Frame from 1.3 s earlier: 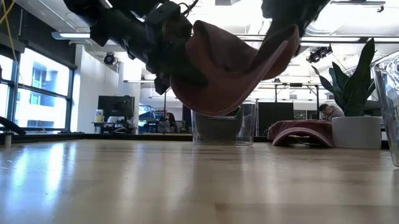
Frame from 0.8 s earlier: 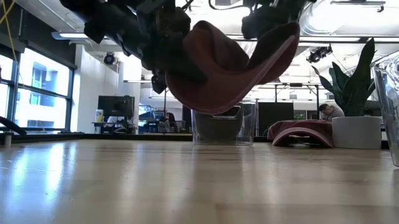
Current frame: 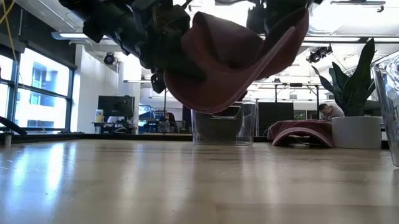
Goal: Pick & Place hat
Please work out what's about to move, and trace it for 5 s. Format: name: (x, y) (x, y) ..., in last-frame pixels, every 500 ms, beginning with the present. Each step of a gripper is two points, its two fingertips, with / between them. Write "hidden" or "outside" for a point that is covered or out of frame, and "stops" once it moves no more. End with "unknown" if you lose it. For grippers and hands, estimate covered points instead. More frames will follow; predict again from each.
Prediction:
maroon baseball cap: (234, 60) (277, 46) (321, 32) (364, 17) hidden (390, 34) hidden hidden hidden hidden hidden
robot's left gripper: (204, 79)/(204, 79) (204, 79)/(204, 79) (182, 109)/(184, 94) (178, 95)/(184, 87) (189, 80)/(195, 71) (195, 72)/(199, 63) (194, 74)/(197, 62) stops
robot's right gripper: (266, 62)/(265, 76) (253, 68)/(254, 70) (275, 31)/(275, 32) outside outside outside outside outside outside outside outside

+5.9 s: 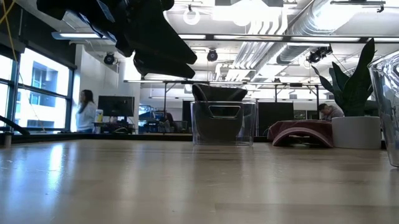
robot's left gripper: (194, 74)/(196, 61) (193, 75)/(196, 62) (194, 75)/(196, 61) (194, 74)/(196, 60) (194, 75)/(196, 60) (194, 75)/(196, 60) (194, 75)/(196, 60) (194, 75)/(196, 60) (184, 59)/(176, 51) (173, 56)/(170, 51) (173, 59)/(170, 54)
robot's right gripper: outside outside outside outside outside outside outside outside (269, 61)/(267, 60) (286, 125)/(278, 112) (297, 136)/(292, 123)

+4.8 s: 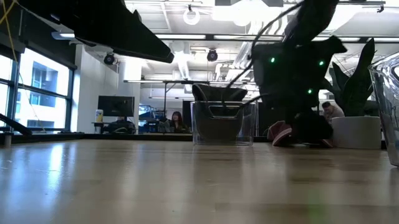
maroon baseball cap: (301, 133) (301, 131) (304, 126) (279, 91) (260, 54) (229, 34) (195, 18) (175, 9) hidden hidden hidden
green plant in white pot: (353, 105) (353, 105) (362, 105) (366, 105) stops
robot's left gripper: (173, 59)/(170, 54) (173, 59)/(170, 54) (177, 65)/(175, 60) (180, 71)/(177, 63) (181, 70)/(179, 61) (194, 47)/(194, 35) (181, 17)/outside (193, 10)/outside outside outside outside
robot's right gripper: (293, 136)/(287, 122) (298, 131)/(296, 123) (306, 110)/(306, 109) (297, 61)/(297, 61) (286, 17)/(287, 17) outside outside outside outside outside outside

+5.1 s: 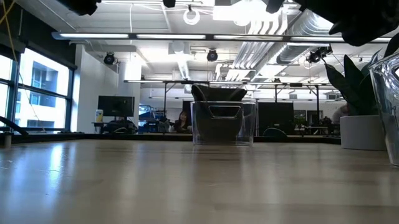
maroon baseball cap: hidden (226, 7) (214, 29) (221, 36) (226, 44) (227, 56) (232, 24) (248, 31) (247, 31) (248, 34) (251, 38)
robot's left gripper: outside outside (180, 53)/(180, 53) (191, 63)/(191, 63) (201, 60)/(202, 59) (195, 65)/(201, 60) (188, 41)/(195, 32) (195, 31)/(206, 27) (214, 53)/(226, 51) (217, 52)/(218, 52) (200, 77)/(200, 77)
robot's right gripper: outside outside (243, 44)/(247, 43) (247, 55)/(250, 58) (240, 61)/(242, 62) (238, 76)/(238, 76) (233, 53)/(233, 54) (245, 60)/(246, 60) (242, 58)/(242, 59) (242, 58)/(242, 59) (264, 91)/(265, 97)

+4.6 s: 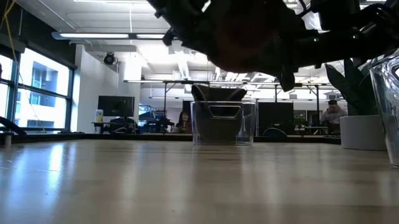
maroon baseball cap: (248, 35) (252, 39) (255, 43) (258, 46) (257, 47) (257, 48) (258, 48) (258, 46) (259, 50) (261, 74) (271, 84)
robot's left gripper: (216, 57)/(217, 57) (200, 76)/(200, 76) (197, 82)/(197, 82) (213, 67)/(213, 67) (221, 51)/(221, 51) (210, 62)/(210, 62) (210, 61)/(210, 61) (210, 61)/(210, 61) (212, 59)/(212, 59) (227, 106)/(227, 106) (231, 104)/(231, 104)
robot's right gripper: (242, 62)/(243, 64) (277, 93)/(279, 98) (285, 43)/(287, 45) (259, 22)/(259, 22) (246, 71)/(246, 71) (261, 23)/(261, 23) (283, 54)/(283, 54) (286, 34)/(283, 42) (263, 57)/(263, 57) (269, 68)/(269, 68) (271, 61)/(271, 61)

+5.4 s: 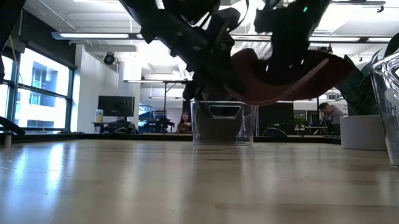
maroon baseball cap: (287, 77) (293, 71) (293, 70) (292, 69) (292, 67) (293, 65) (293, 63) (293, 52) (300, 47) (313, 36) (308, 37)
robot's left gripper: (244, 93)/(244, 92) (245, 91)/(245, 91) (248, 87)/(248, 87) (249, 85)/(249, 85) (249, 87)/(249, 87) (249, 86)/(249, 86) (250, 84)/(251, 84) (258, 68)/(258, 68) (256, 71)/(256, 71) (259, 65)/(260, 65) (260, 64)/(260, 64)
robot's right gripper: (267, 80)/(267, 80) (273, 90)/(273, 94) (283, 57)/(284, 67) (290, 82)/(286, 87) (314, 44)/(301, 54) (327, 8)/(309, 30) (285, 38)/(281, 47) (272, 82)/(272, 82) (292, 39)/(292, 41) (333, 67)/(332, 67) (312, 30)/(312, 30)

